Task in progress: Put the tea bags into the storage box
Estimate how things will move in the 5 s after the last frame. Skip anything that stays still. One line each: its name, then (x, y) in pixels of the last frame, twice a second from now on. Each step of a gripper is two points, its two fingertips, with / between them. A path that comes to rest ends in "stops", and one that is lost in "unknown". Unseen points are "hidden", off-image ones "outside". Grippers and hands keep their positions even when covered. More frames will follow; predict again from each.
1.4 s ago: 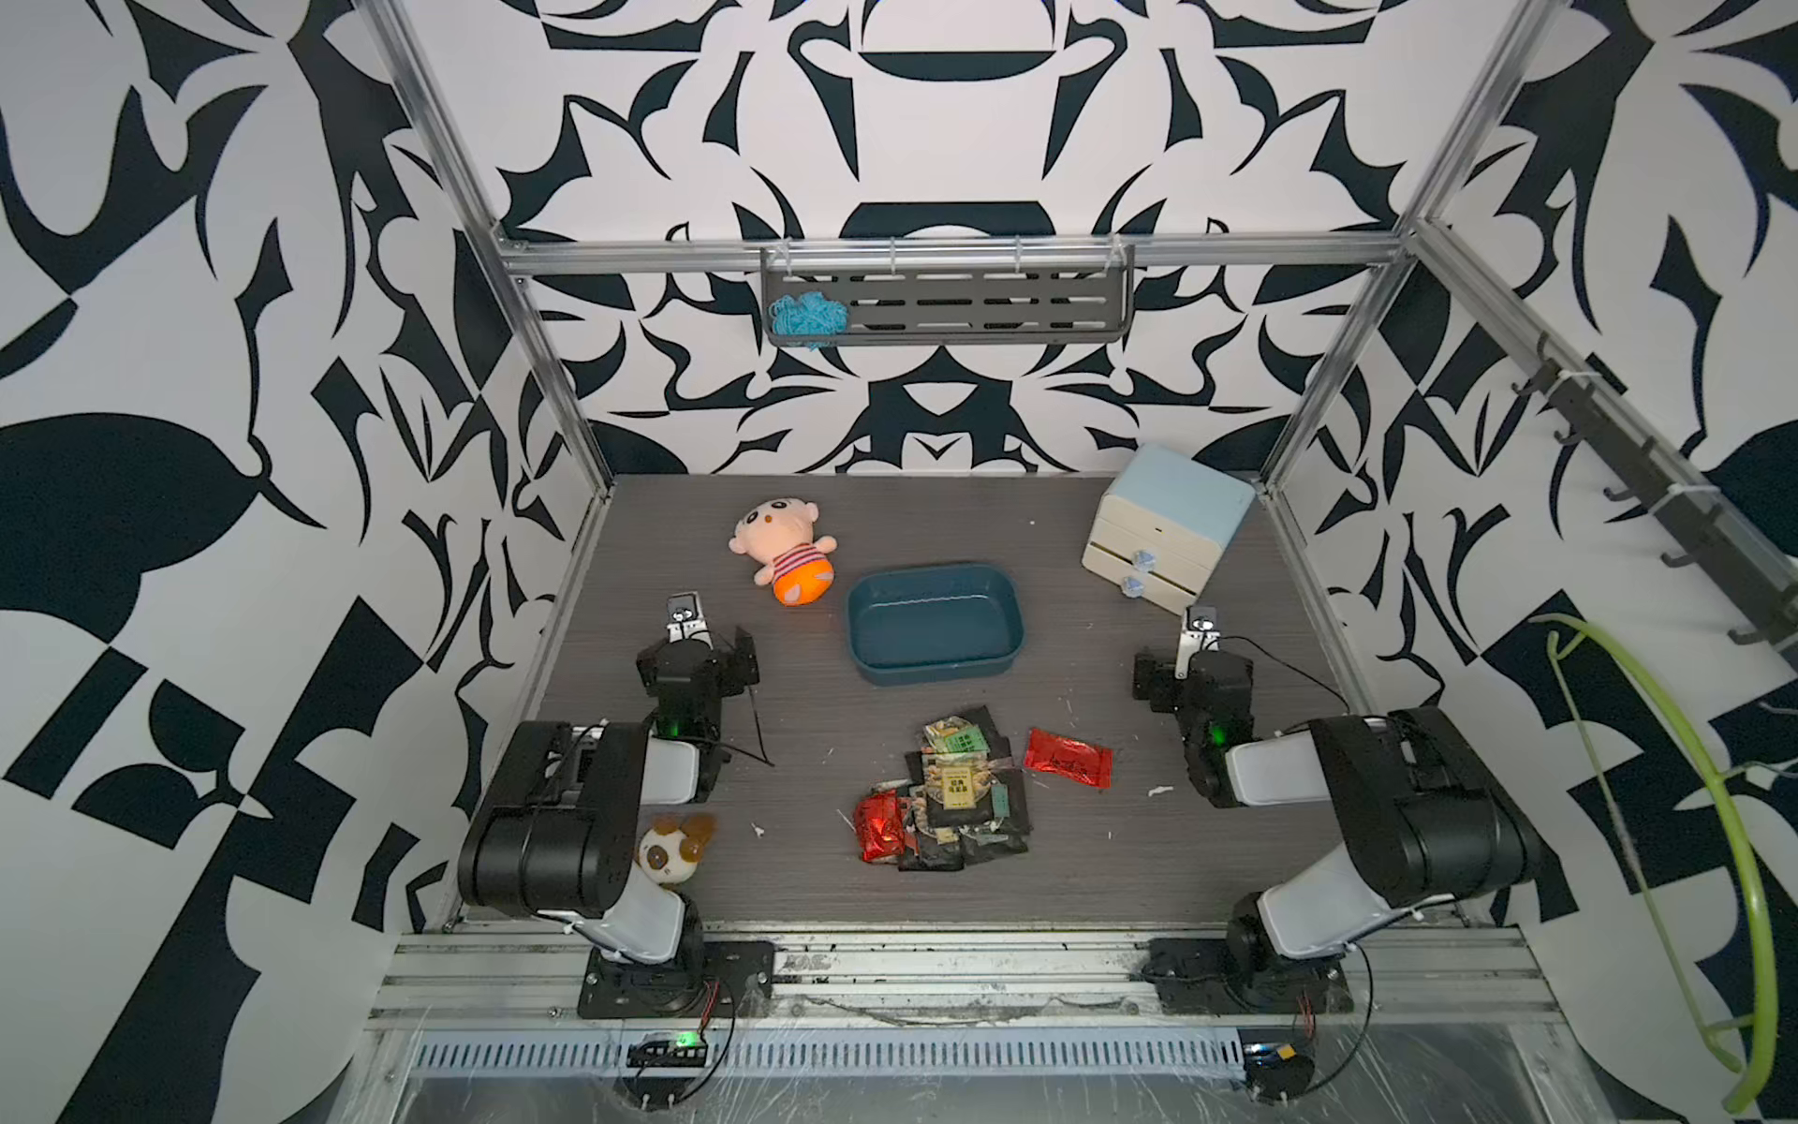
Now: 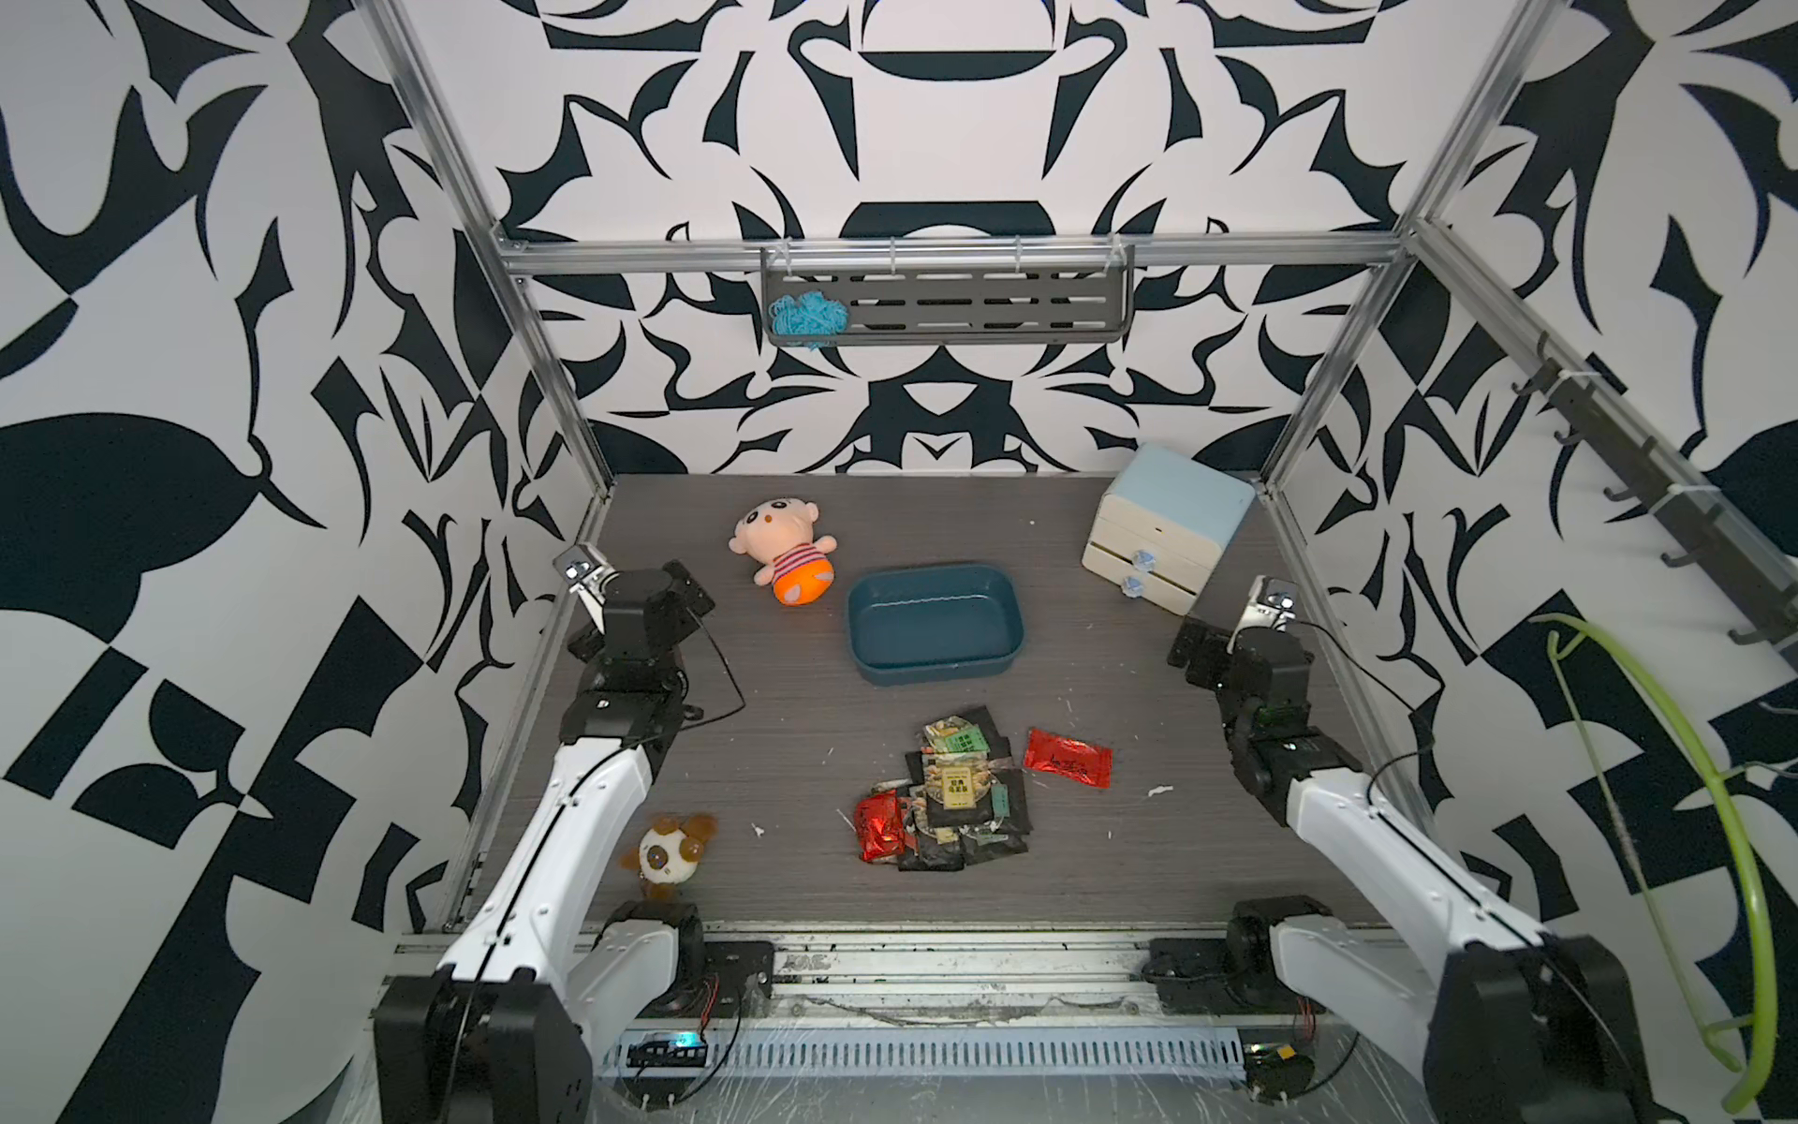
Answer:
black tea bag with yellow label: (958, 781) (958, 781) (958, 781) (958, 781) (958, 781) (958, 781) (959, 780) (964, 774) (970, 766) (992, 737) (1067, 663)
black tea bag with teal label: (992, 809) (992, 809) (992, 809) (992, 809) (992, 809) (992, 809) (992, 810) (995, 813) (999, 815) (1007, 815) (1060, 840)
left gripper: (677, 562)/(714, 604) (753, 618)/(780, 652) (828, 674)/(845, 699) (895, 732)/(907, 764) (912, 752)/(916, 786) (921, 777)/(921, 808) (937, 786)/(937, 814) (947, 783)/(945, 811) (956, 779)/(953, 806) (938, 751)/(935, 781) (874, 724)/(876, 760)
right gripper: (1183, 624)/(1172, 660) (1135, 661)/(1127, 693) (1088, 697)/(1083, 725) (1059, 743)/(1059, 769) (1038, 766)/(1036, 791) (1013, 778)/(1013, 806) (992, 778)/(995, 805) (995, 778)/(996, 799) (997, 778)/(997, 791) (1013, 756)/(1013, 767) (1069, 690)/(1069, 701)

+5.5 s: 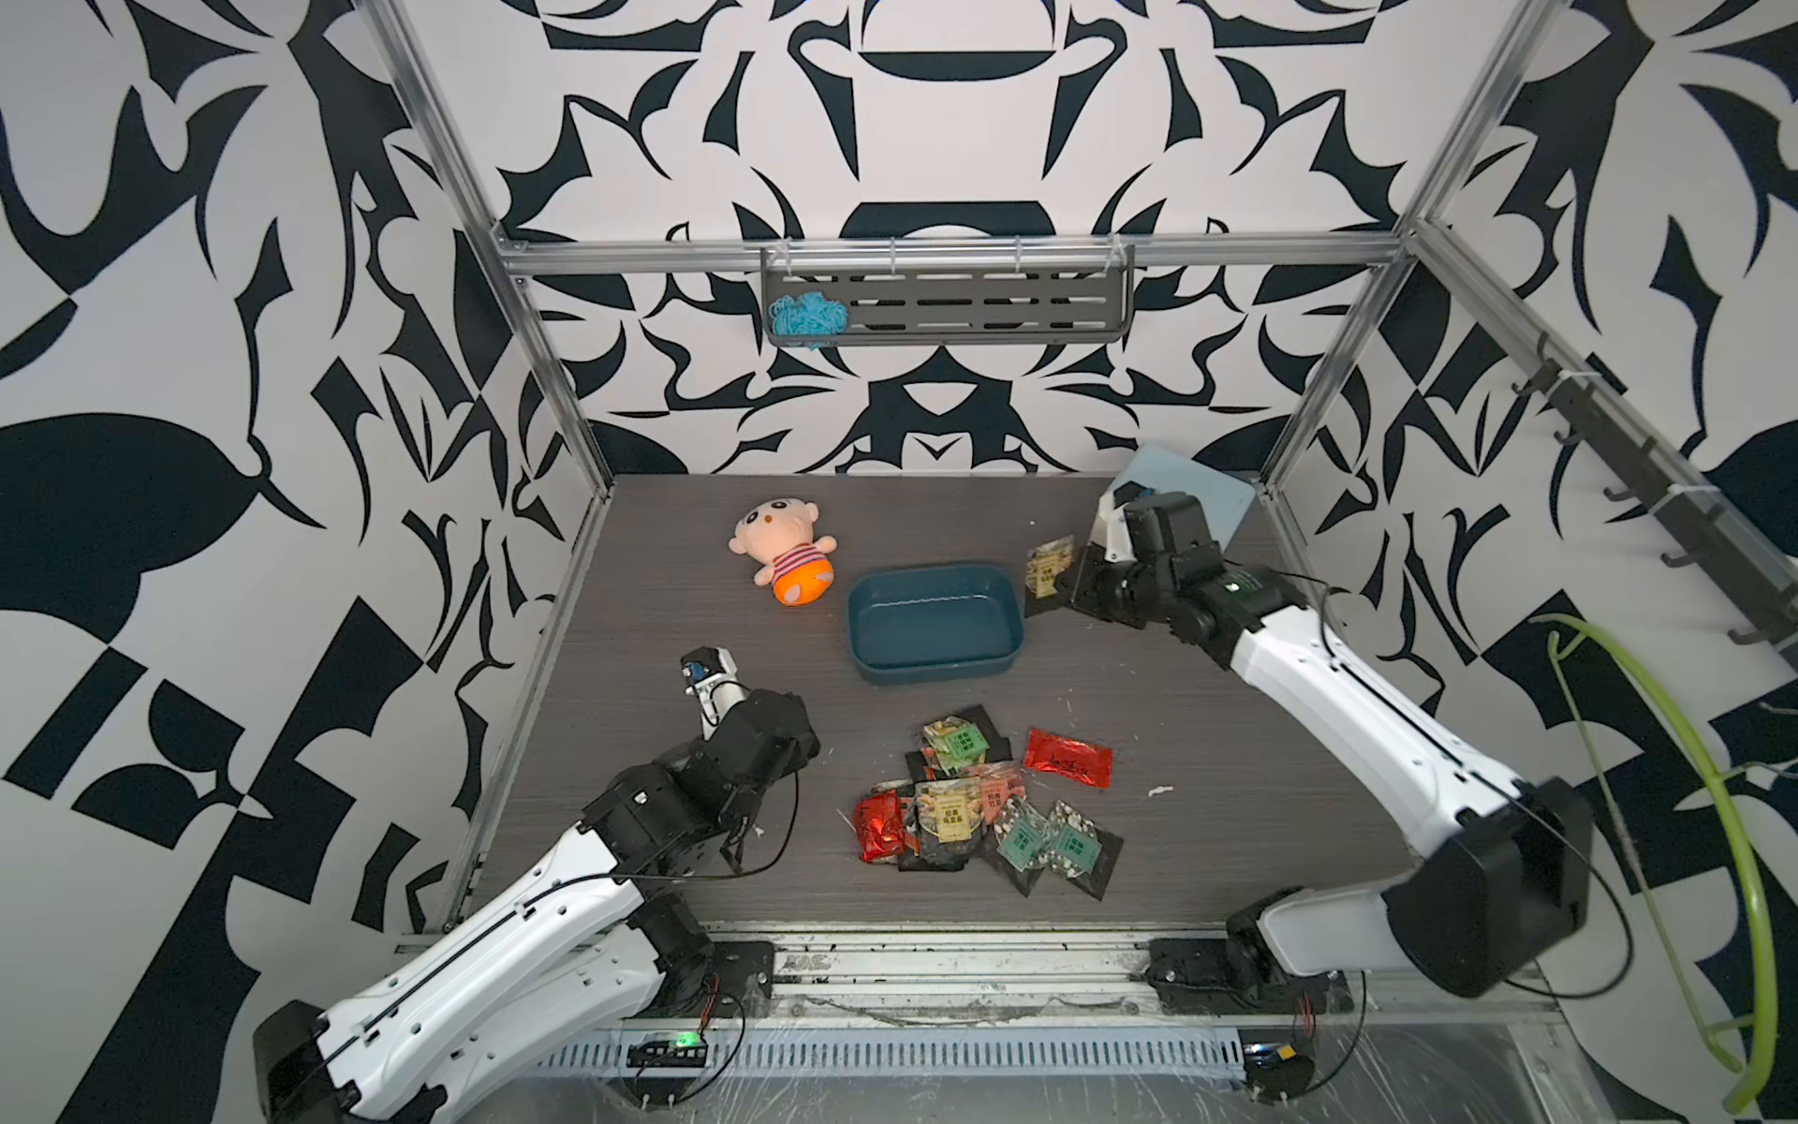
black tea bag with yellow label: (1051, 576) (955, 601) (905, 629) (893, 646) stops
left gripper: (812, 725)/(815, 756) (792, 719)/(798, 747) (801, 719)/(806, 747) (809, 717)/(818, 750) (834, 700)/(840, 731) (919, 749)/(922, 780) (1024, 789)/(1020, 820) (1095, 818)/(1085, 848) stops
right gripper: (1068, 584)/(1068, 596) (972, 596)/(972, 607) (919, 624)/(921, 632) (916, 604)/(921, 627) (1037, 604)/(1048, 638) (1076, 733)/(1081, 762) (1101, 792)/(1100, 821) (1109, 821)/(1108, 847) stops

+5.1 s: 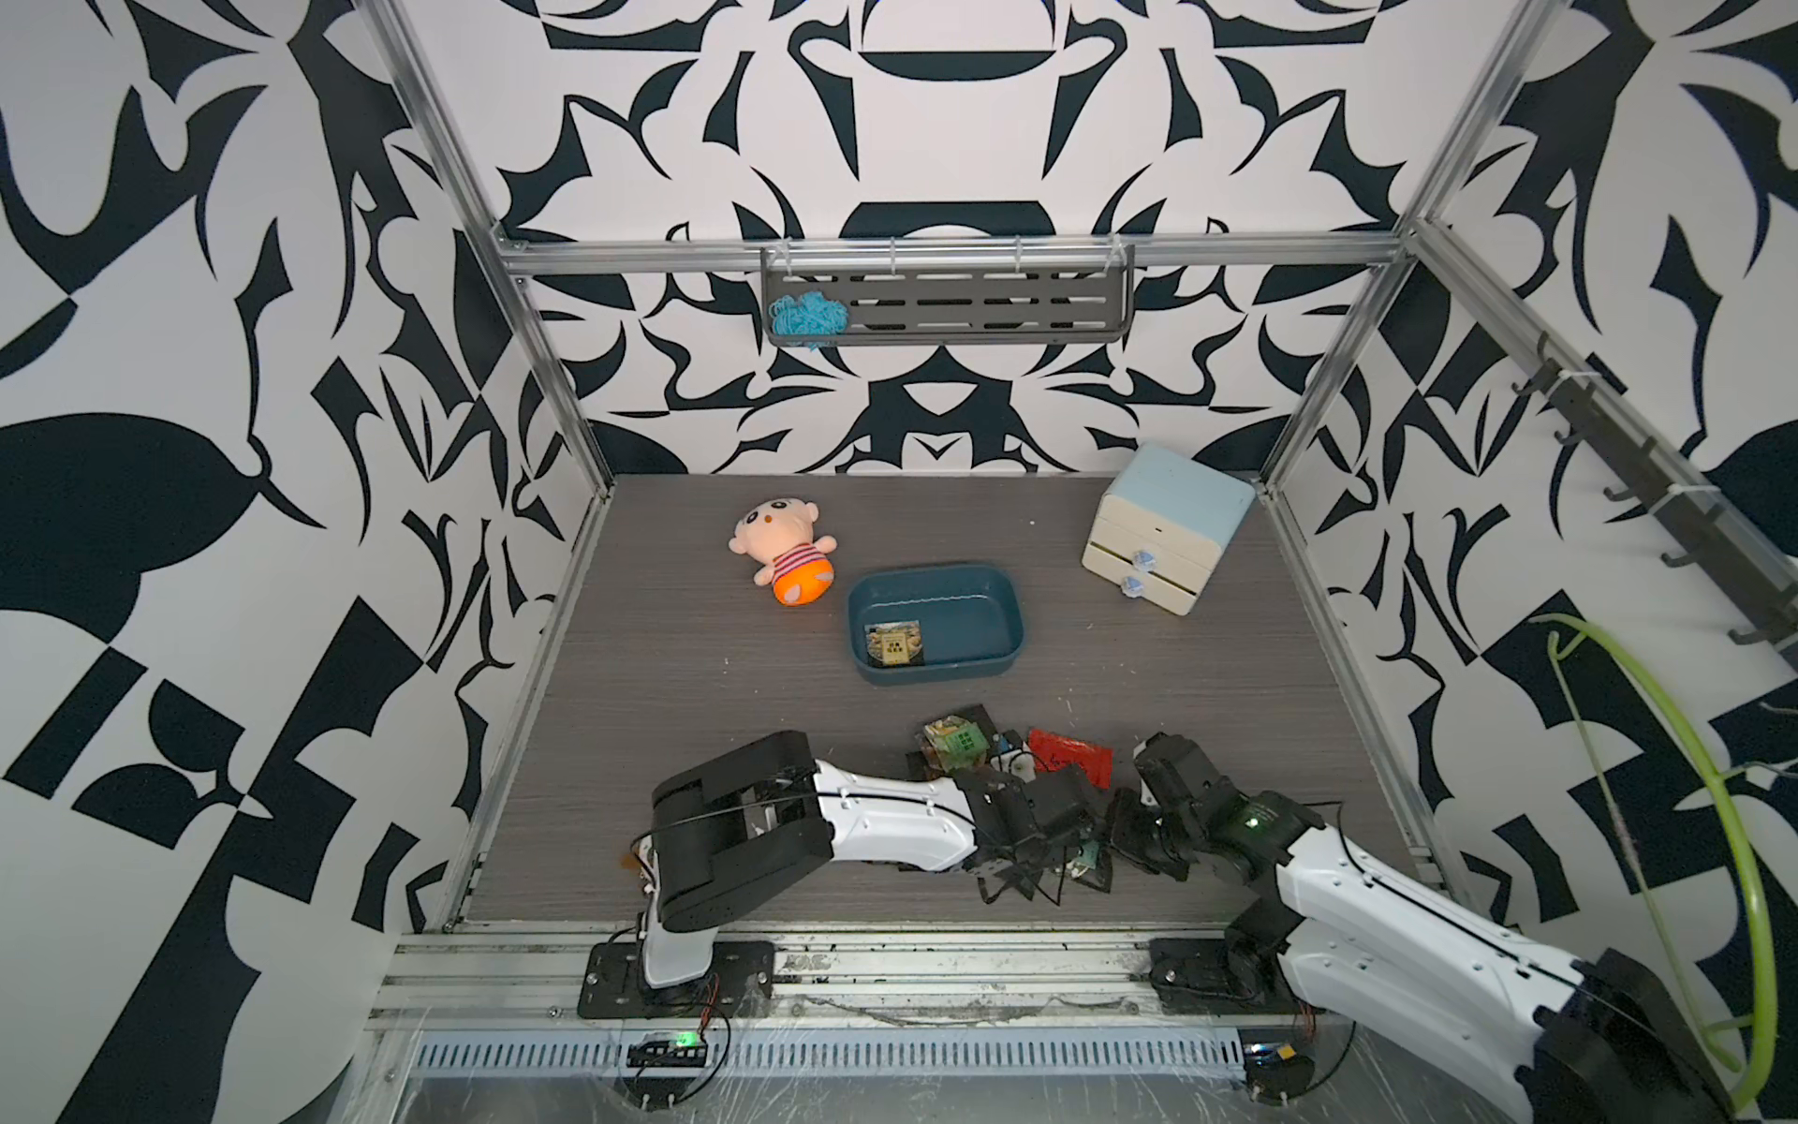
black tea bag with teal label: (1076, 846) (1095, 829) (1121, 725) (1053, 677) (960, 649) (908, 636) stops
left gripper: (1096, 826)/(1084, 854) (1112, 798)/(1103, 826) (989, 743)/(985, 773) (912, 732)/(910, 762) (855, 733)/(854, 764) (821, 736)/(821, 766) (823, 746)/(823, 777) (892, 797)/(888, 830) (989, 837)/(979, 868) (1018, 849)/(1007, 880) (1028, 851)/(1017, 880)
right gripper: (1101, 829)/(1101, 840) (1115, 820)/(1115, 831) (1134, 726)/(1134, 737) (1064, 672)/(1065, 682) (971, 633)/(973, 642) (933, 611)/(945, 630) (1032, 645)/(1046, 677) (1054, 769)/(1060, 798) (1051, 804)/(1056, 827) (1041, 811)/(1046, 833) (1037, 815)/(1042, 837)

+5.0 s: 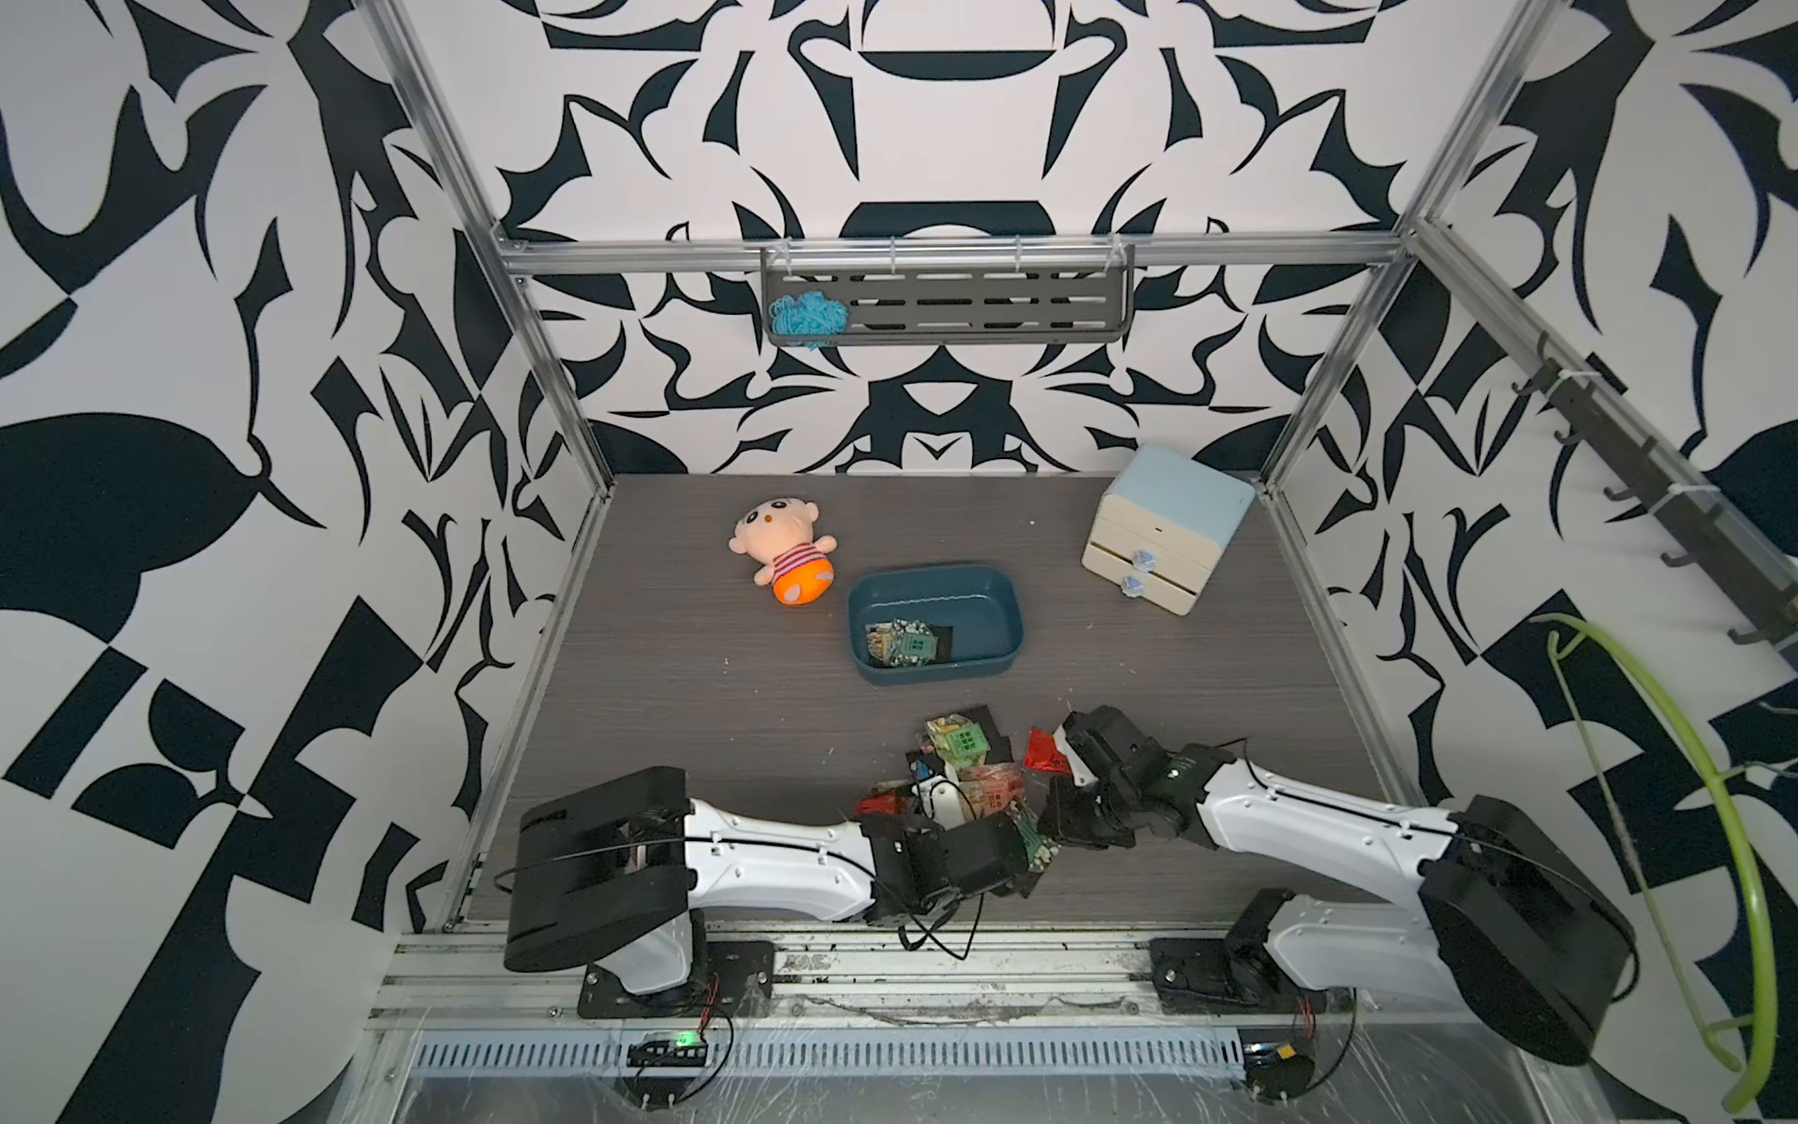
black tea bag with teal label: (1023, 846) (1023, 846) (1027, 846) (1051, 839) hidden hidden (947, 629) stops
left gripper: (1028, 851)/(1017, 880) (1038, 855)/(1029, 878) (1049, 857)/(1042, 873) (1078, 844)/(1074, 855) (1069, 741)/(1066, 753) (1019, 678)/(1015, 688) (961, 631)/(956, 639) (951, 613)/(936, 630) (929, 584)/(910, 606) (937, 697)/(923, 725) (975, 823)/(961, 854)
right gripper: (1037, 815)/(1042, 837) (1039, 815)/(1044, 837) (1046, 817)/(1051, 839) (1075, 806)/(1080, 831) (1109, 792)/(1121, 824) (1098, 769)/(1110, 804) (1077, 744)/(1086, 780) (1076, 733)/(1084, 770) (1076, 733)/(1084, 770) (1048, 756)/(1062, 789) (1020, 804)/(1039, 829)

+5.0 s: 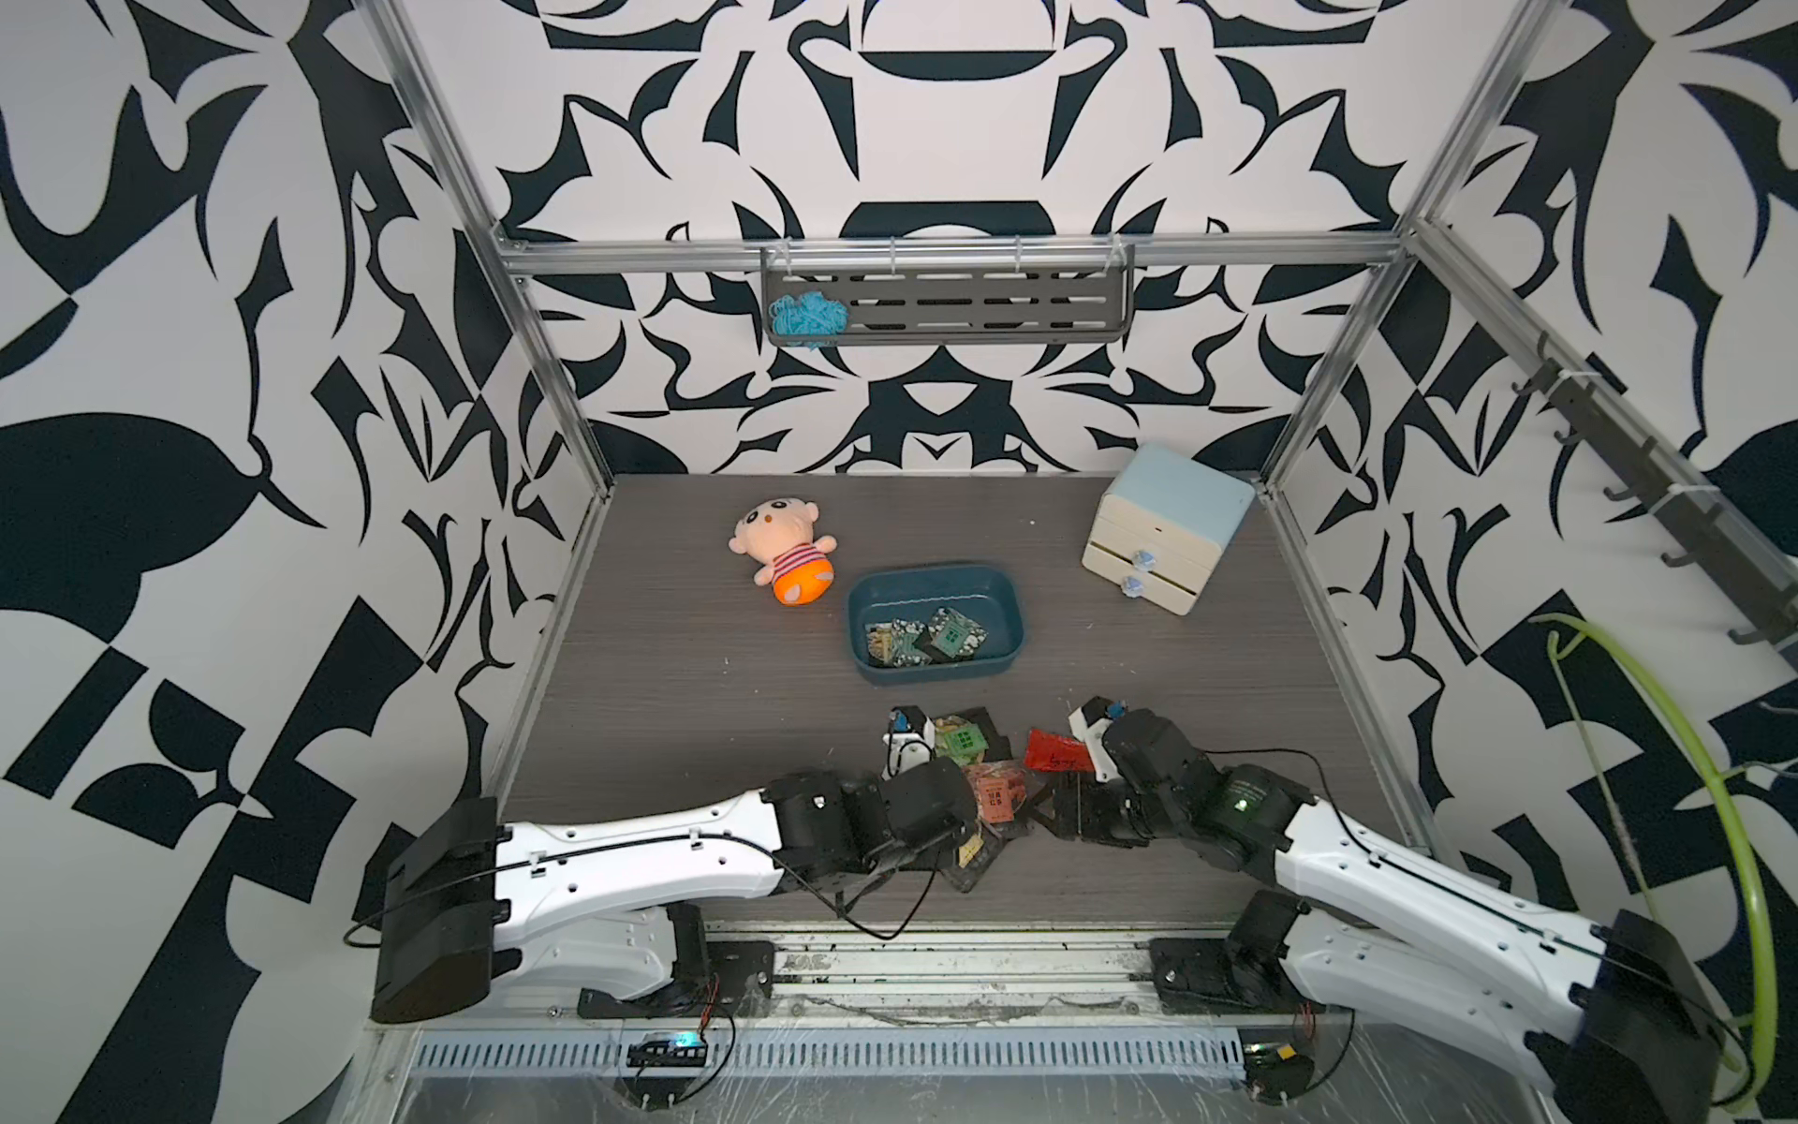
black tea bag with yellow label: (952, 837) (952, 837) (952, 837) (952, 837) (958, 832) (973, 819) (1020, 754) (1042, 637) (976, 592) (938, 610) (938, 630)
left gripper: (975, 823)/(961, 854) (997, 835)/(983, 863) (986, 837)/(975, 863) (982, 837)/(971, 863) (980, 833)/(969, 858) (980, 823)/(969, 846) (943, 779)/(934, 805) (869, 719)/(864, 749) (836, 714)/(830, 741) stops
right gripper: (1020, 804)/(1039, 829) (1006, 823)/(1023, 851) (994, 835)/(1008, 860) (985, 840)/(997, 859) (987, 839)/(995, 852) (998, 829)/(1002, 841) (1038, 774)/(1041, 786) (1054, 661)/(1055, 673) (993, 597)/(994, 609) (947, 601)/(950, 615) (1007, 567)/(1014, 598)

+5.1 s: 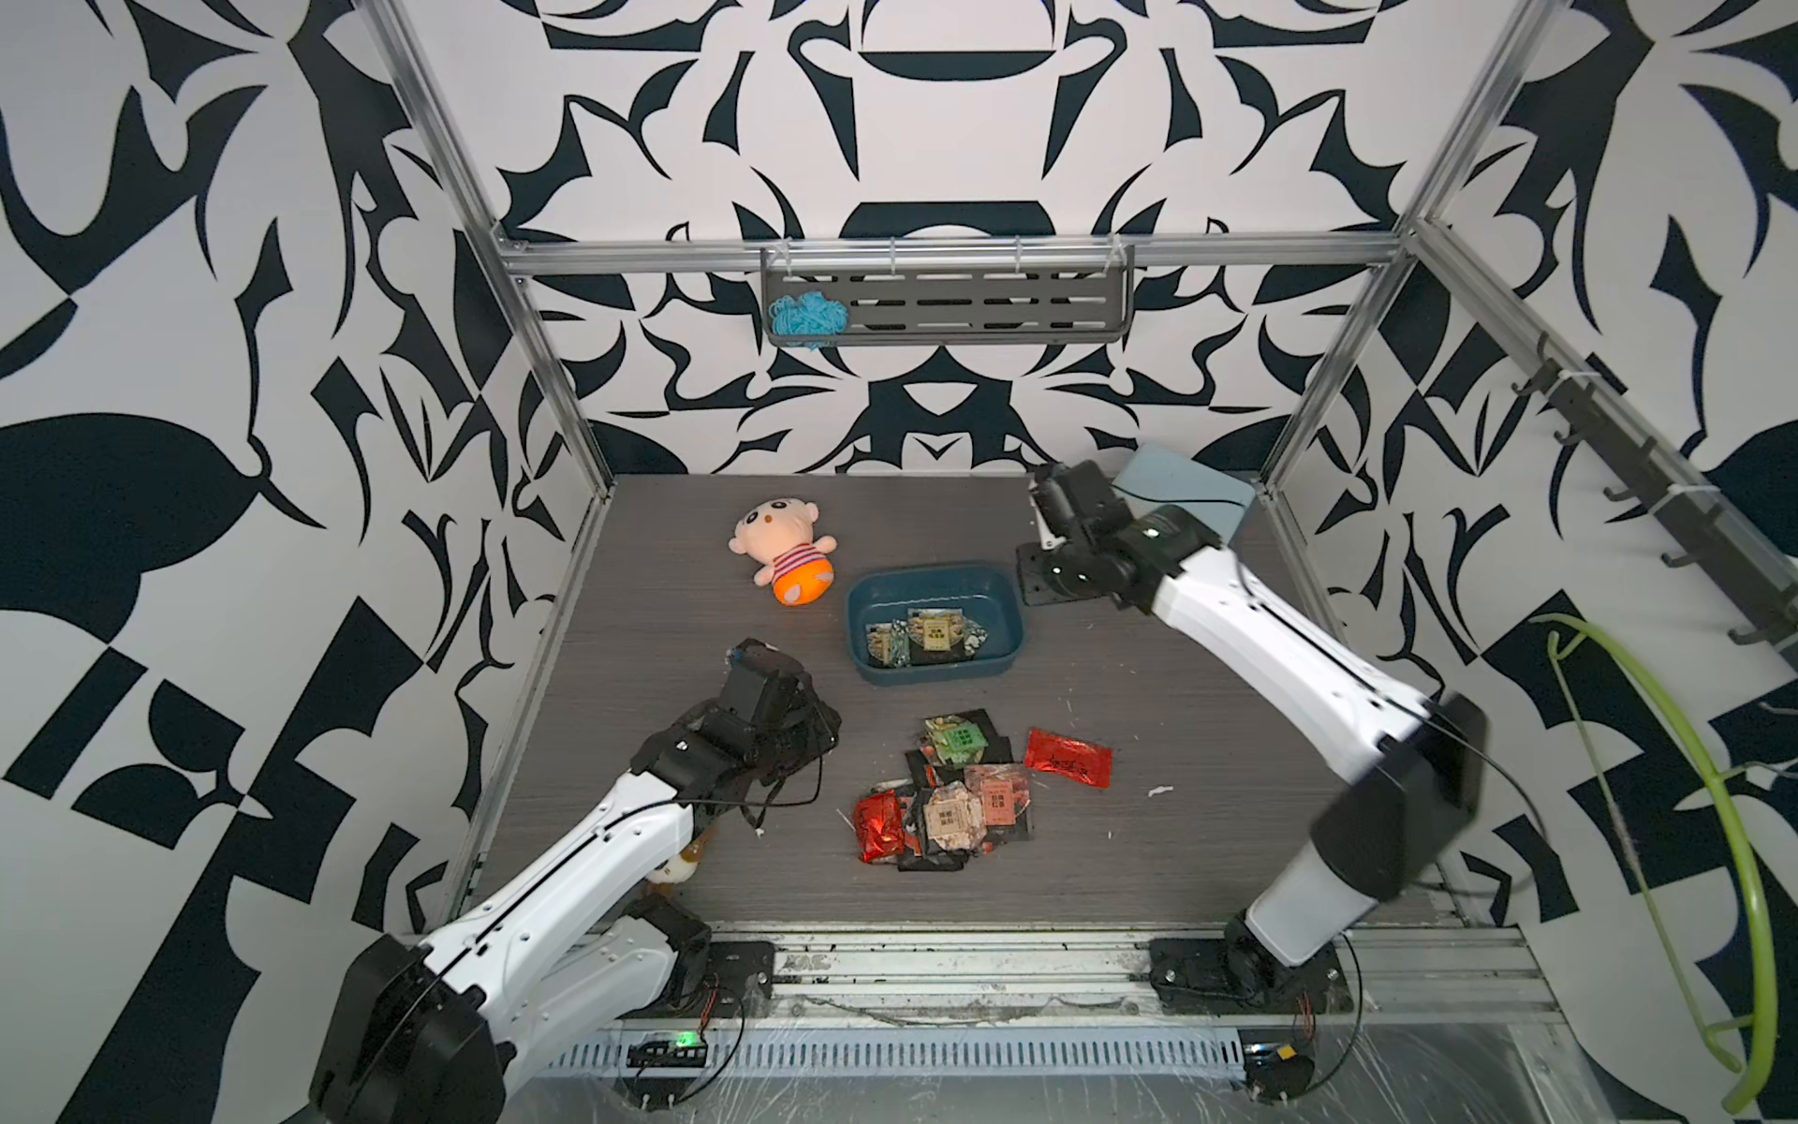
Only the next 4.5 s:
black tea bag with red label: (994, 798) (994, 798) (994, 798) (997, 800) (1001, 804) (1005, 803) (1009, 800) (1014, 798) (1072, 754) (1047, 632)
left gripper: (837, 717)/(834, 745) (899, 759)/(899, 790) (967, 776)/(956, 807) (1003, 780)/(989, 812) (1004, 787)/(990, 815) (1006, 786)/(992, 814) (1007, 784)/(993, 813) (1008, 781)/(994, 812) (976, 744)/(967, 777) (894, 735)/(890, 767)
right gripper: (1017, 562)/(1025, 596) (1090, 702)/(1107, 742) (1045, 774)/(1062, 803) (1029, 787)/(1045, 811) (1020, 800)/(1032, 822) (1018, 806)/(1025, 827) (1020, 805)/(1025, 821) (1022, 804)/(1025, 815) (1083, 774)/(1083, 785) (1059, 653)/(1059, 664)

